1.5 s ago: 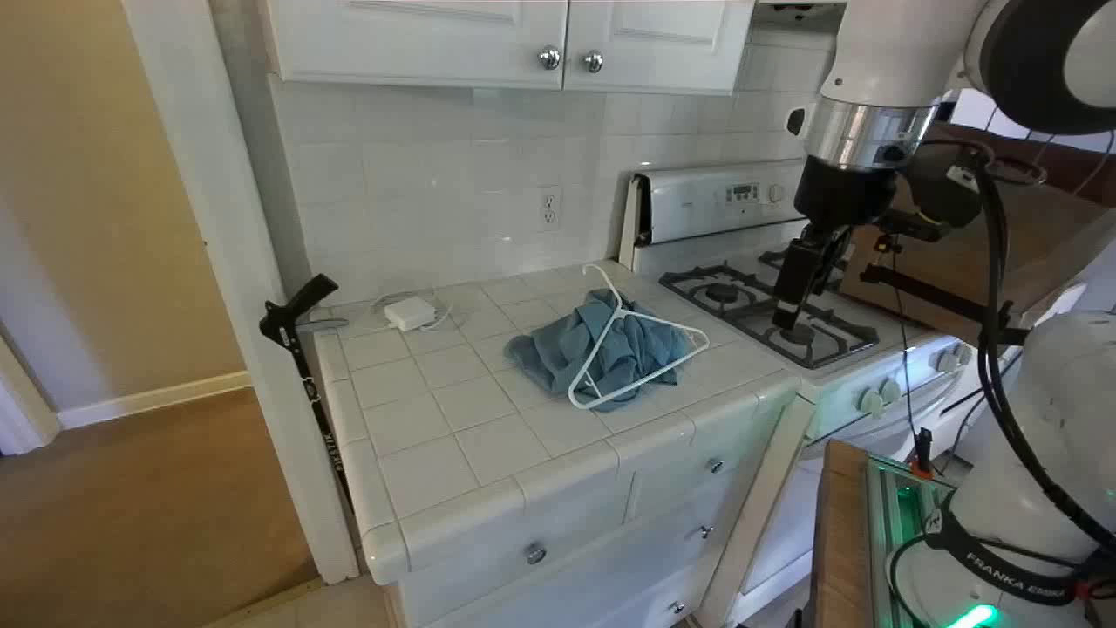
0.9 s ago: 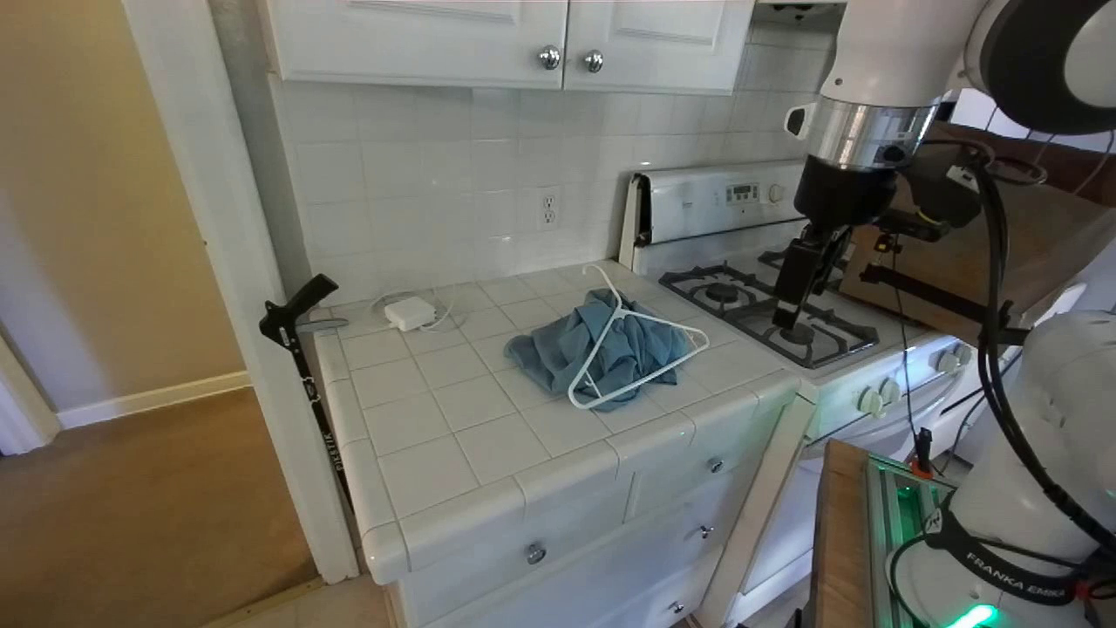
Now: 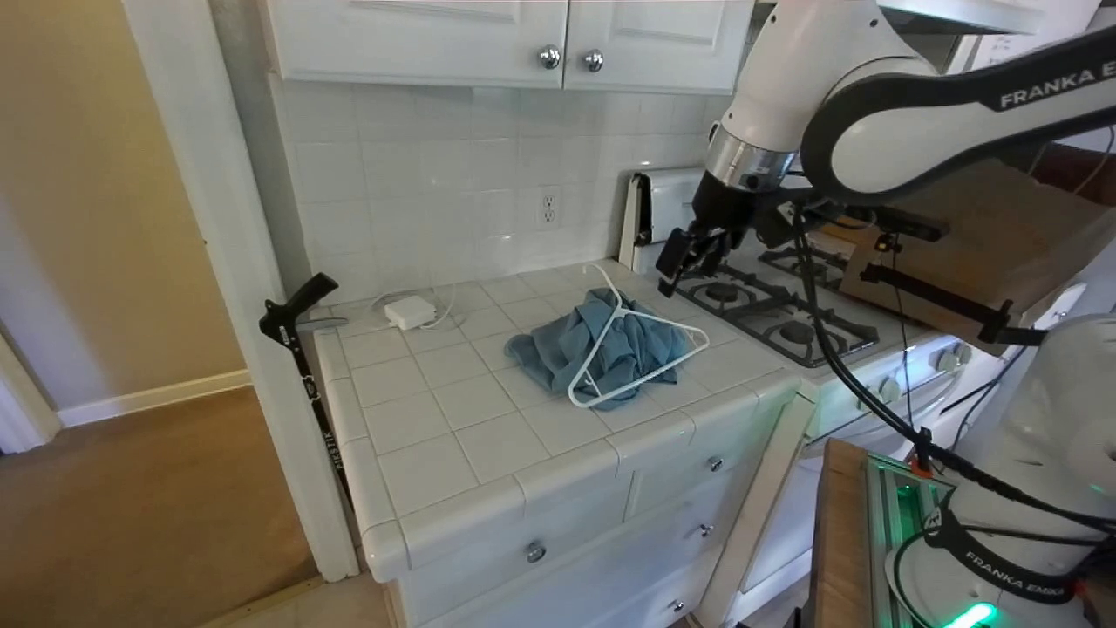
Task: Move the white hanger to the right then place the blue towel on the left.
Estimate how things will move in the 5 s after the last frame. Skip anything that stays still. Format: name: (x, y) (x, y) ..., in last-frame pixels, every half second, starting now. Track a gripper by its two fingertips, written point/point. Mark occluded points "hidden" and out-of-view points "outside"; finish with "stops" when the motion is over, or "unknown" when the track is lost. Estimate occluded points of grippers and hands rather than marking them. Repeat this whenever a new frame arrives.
white hanger: (631, 344) (631, 344) (631, 344) (631, 344) (631, 344) (631, 344) (634, 342) (651, 330) (669, 317) (687, 307) (704, 307)
gripper: (704, 273)/(666, 292) (662, 265)/(630, 275) (640, 279)/(611, 282) (639, 276)/(611, 281) (641, 287)/(613, 294) (636, 287)/(607, 293) (627, 296)/(602, 300) (607, 301)/(600, 302) (638, 284)/(634, 284) (697, 269)/(693, 268) (728, 277)/(725, 276)

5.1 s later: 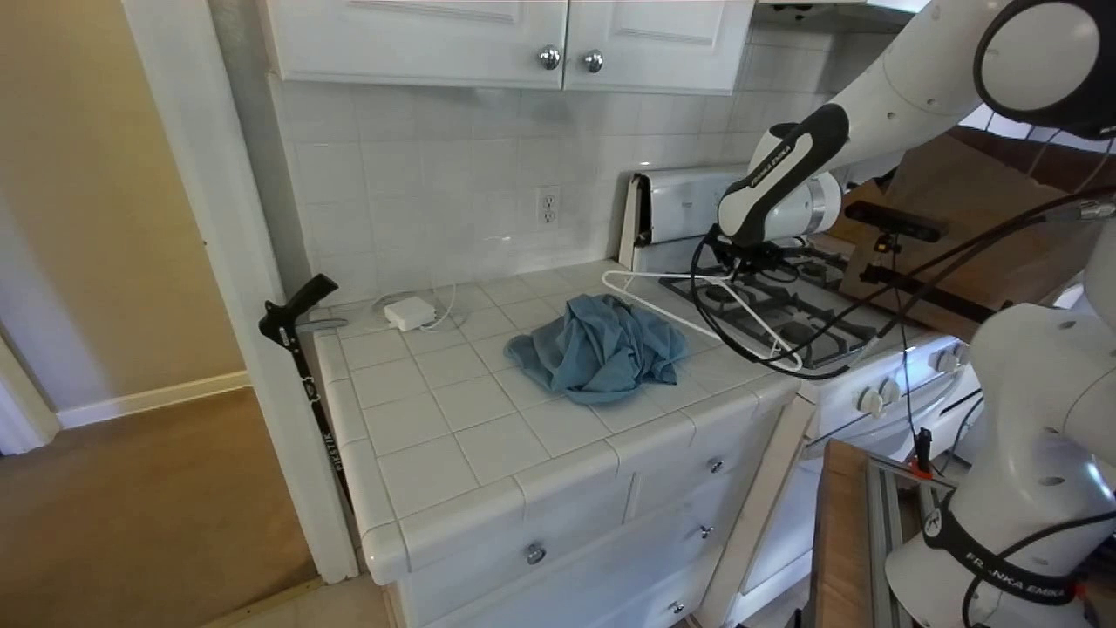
white hanger: (706, 307) (711, 317) (717, 326) (693, 330) (671, 335) (663, 336) stops
gripper: (732, 278)/(729, 277) (755, 299)/(752, 297) (754, 307)/(751, 306) (731, 308)/(728, 306) (715, 318)/(712, 316) (702, 322)/(700, 321) (701, 319)/(688, 312) (679, 285)/(647, 270) (646, 274)/(607, 256) (629, 289)/(585, 274) (623, 293)/(579, 277)

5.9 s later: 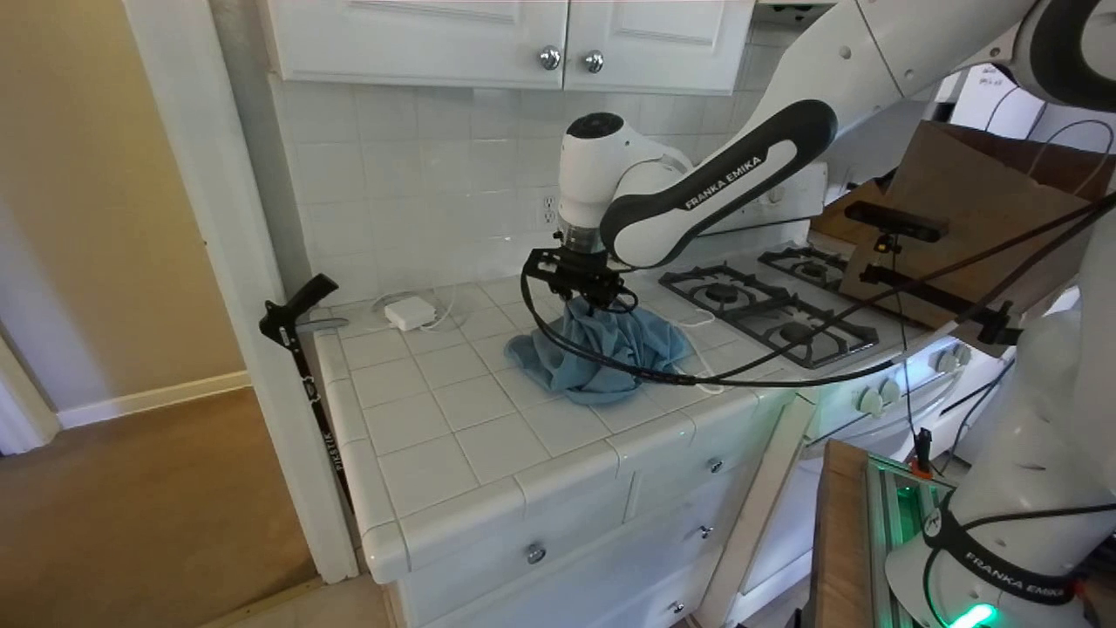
blue towel: (596, 351) (596, 350) (589, 344) (532, 350) (516, 355) (491, 346) (485, 333) (534, 324) (552, 337) (552, 347) (552, 349)
gripper: (591, 315)/(569, 307) (587, 306)/(586, 306) (558, 294)/(557, 294) (488, 298)/(487, 298) (453, 312)/(451, 312) (467, 263)/(466, 262) (483, 209)/(481, 208) (529, 196)/(527, 195) (550, 242)/(549, 242) (543, 260)/(541, 260) (545, 291)/(541, 292)

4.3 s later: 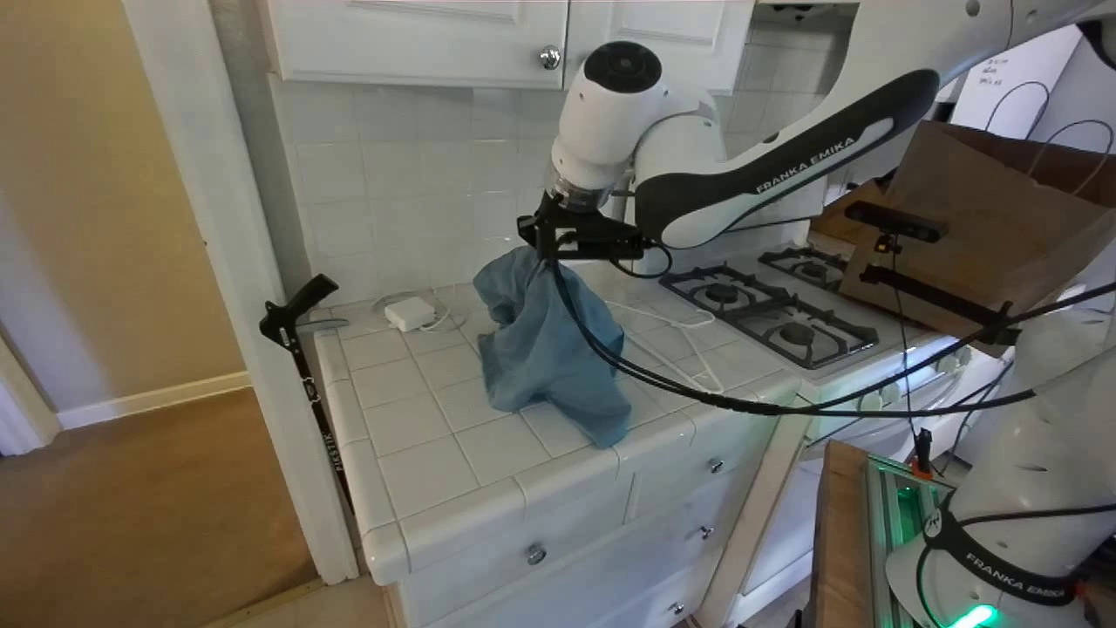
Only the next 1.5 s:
gripper: (548, 255)/(547, 255) (541, 273)/(540, 273) (556, 275)/(541, 280) (594, 243)/(560, 251)

